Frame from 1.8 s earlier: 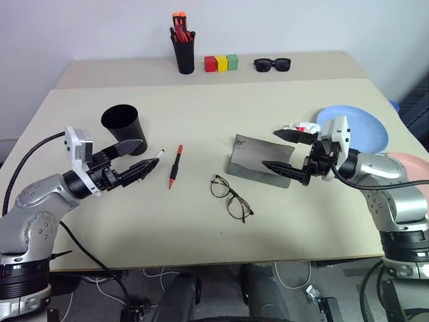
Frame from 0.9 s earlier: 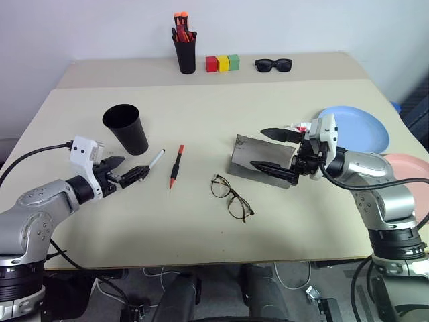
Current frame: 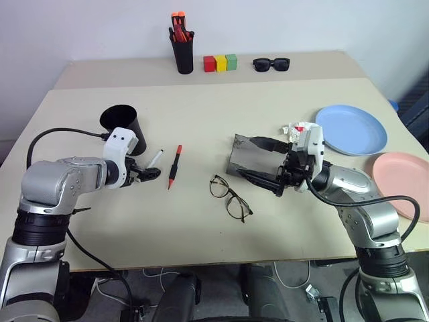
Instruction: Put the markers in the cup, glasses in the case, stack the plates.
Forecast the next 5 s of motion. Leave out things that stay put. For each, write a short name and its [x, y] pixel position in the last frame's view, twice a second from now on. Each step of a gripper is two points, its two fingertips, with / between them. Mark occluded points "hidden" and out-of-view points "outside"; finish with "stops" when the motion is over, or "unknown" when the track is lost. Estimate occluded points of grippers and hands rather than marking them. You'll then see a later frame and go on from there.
white marker: [151, 166] [151, 166] [165, 145] [168, 111] [119, 70] [100, 77] hidden hidden hidden hidden hidden
left gripper: [135, 163]/[161, 172] [139, 168]/[156, 172] [158, 148]/[167, 152] [163, 116]/[168, 119] [117, 77]/[124, 79] [100, 84]/[106, 85] [98, 93]/[116, 96] [118, 91]/[147, 98] [159, 123]/[189, 129] [163, 156]/[190, 159] [170, 168]/[183, 169]
right gripper: [249, 139]/[236, 170] [252, 140]/[239, 170] [252, 137]/[240, 167] [252, 135]/[240, 165] [252, 132]/[239, 162] [251, 130]/[239, 160] [251, 130]/[239, 160] [251, 130]/[239, 160] [273, 131]/[261, 162] [272, 136]/[261, 166] [273, 138]/[262, 168]

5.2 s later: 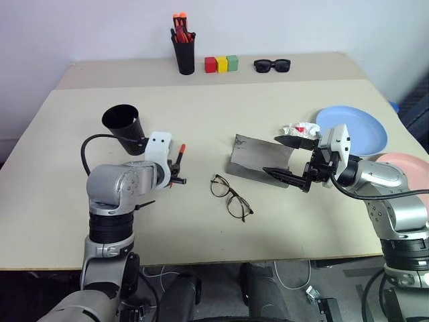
red and black marker: [177, 166] [176, 68] [135, 71] [108, 83] [121, 122] [136, 127] stops
grey glasses case: [259, 161] [259, 161] [259, 161] [259, 161] [259, 161] [259, 161] [259, 161] [260, 160] [261, 157] [249, 155] [243, 154]
left gripper: [174, 168]/[179, 168] [173, 81]/[179, 82] [134, 78]/[140, 79] [108, 89]/[114, 90] [105, 95]/[137, 99] [141, 96]/[168, 109] [177, 121]/[195, 141] [180, 130]/[196, 150] stops
right gripper: [273, 138]/[262, 168] [271, 136]/[259, 166] [270, 135]/[258, 165] [269, 134]/[257, 164] [269, 135]/[257, 165] [271, 137]/[259, 165] [267, 145]/[255, 170] [257, 161]/[250, 174] [253, 168]/[251, 173] [245, 170]/[244, 176] [239, 169]/[240, 174]

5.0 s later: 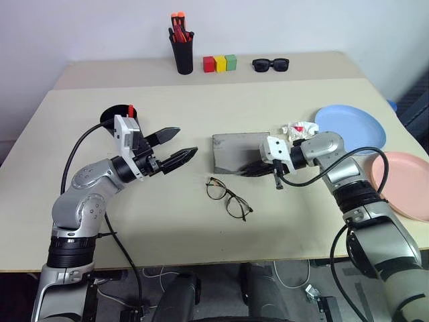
grey glasses case: [243, 154] [244, 158] [244, 158] [244, 158] [244, 158] [244, 158] [244, 158] [244, 158] [244, 158] [247, 161] [246, 164]
thin-framed eyeglasses: [229, 199] [229, 199] [229, 199] [230, 198] [231, 197] [234, 197] [241, 195] [239, 157] [248, 155] [249, 162] [247, 166]
left gripper: [180, 129]/[198, 148] [181, 131]/[198, 150] [203, 158]/[204, 192] [222, 170]/[217, 197] [233, 183]/[226, 200] [239, 192]/[234, 198] [244, 187]/[242, 192] [242, 148]/[240, 152] [248, 145]/[247, 150] [251, 153]/[250, 159] [254, 139]/[252, 163]
right gripper: [239, 169]/[240, 174] [239, 135]/[238, 166] [279, 124]/[265, 149] [287, 128]/[271, 151] [292, 129]/[273, 152] [292, 127]/[272, 150] [291, 126]/[270, 148] [306, 113]/[282, 132] [310, 109]/[285, 128] [309, 109]/[284, 129] [306, 109]/[282, 129]

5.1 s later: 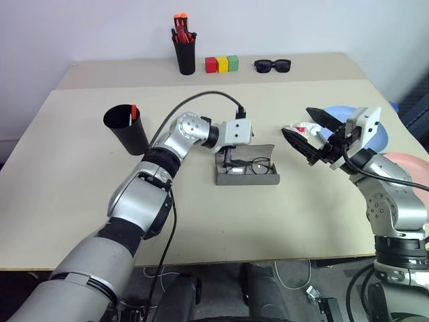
pink plate: [413, 187] [411, 186] [409, 184] [403, 180] stops
left gripper: [254, 135]/[252, 164] [231, 111]/[237, 138] [202, 92]/[218, 115] [183, 142]/[194, 160] [182, 156]/[193, 175] [182, 156]/[194, 176] [184, 155]/[196, 174] [185, 150]/[198, 170] [186, 148]/[198, 169] stops
right gripper: [306, 109]/[281, 129] [296, 104]/[272, 124] [284, 100]/[260, 119] [261, 115]/[259, 119] [253, 131]/[251, 134] [260, 125]/[259, 127] [262, 132]/[261, 134] [255, 140]/[254, 142] [251, 148]/[251, 151] [254, 149]/[253, 151] [257, 149]/[256, 151]

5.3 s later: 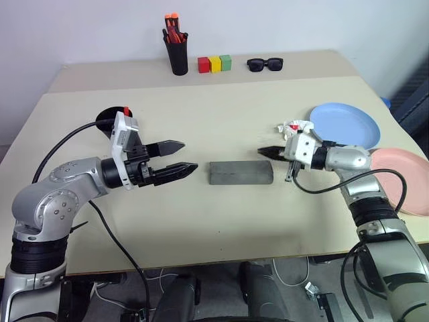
pink plate: [406, 182] [406, 182] [413, 187] [413, 187] [415, 185] [413, 134] [375, 124] [354, 126] stops
crumpled white and red wrapper: [296, 129] [296, 129] [300, 131] [300, 131] [300, 131] [300, 131] [300, 131] [300, 131] [299, 131] [303, 131] [316, 129]
left gripper: [186, 144]/[198, 165] [183, 139]/[196, 158] [183, 135]/[198, 156] [192, 135]/[204, 156] [197, 134]/[208, 156] [197, 133]/[210, 155] [192, 135]/[206, 157] [190, 136]/[204, 157] [190, 136]/[204, 158] [186, 138]/[202, 159] [178, 140]/[194, 161]
right gripper: [258, 149]/[257, 152] [307, 107]/[284, 123] [330, 121]/[306, 142] [377, 158]/[350, 173] [384, 174]/[376, 184] [383, 132]/[379, 140] [352, 121]/[344, 128] [322, 116]/[307, 123] [302, 120]/[291, 129] [288, 129]/[284, 138] [276, 133]/[272, 151]

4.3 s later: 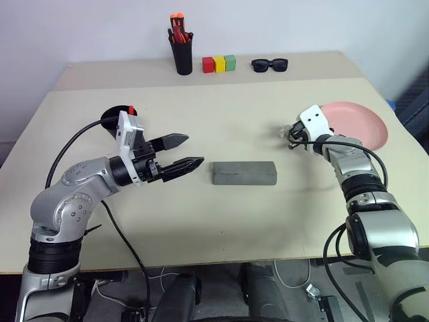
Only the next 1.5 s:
crumpled white and red wrapper: [297, 131] [311, 130] [325, 129] [340, 129]
left gripper: [189, 137]/[204, 158] [181, 139]/[197, 160] [174, 141]/[190, 162] [166, 149]/[182, 170]
right gripper: [294, 127]/[290, 134] [281, 131]/[277, 146] [268, 136]/[264, 158] [259, 141]/[254, 169]

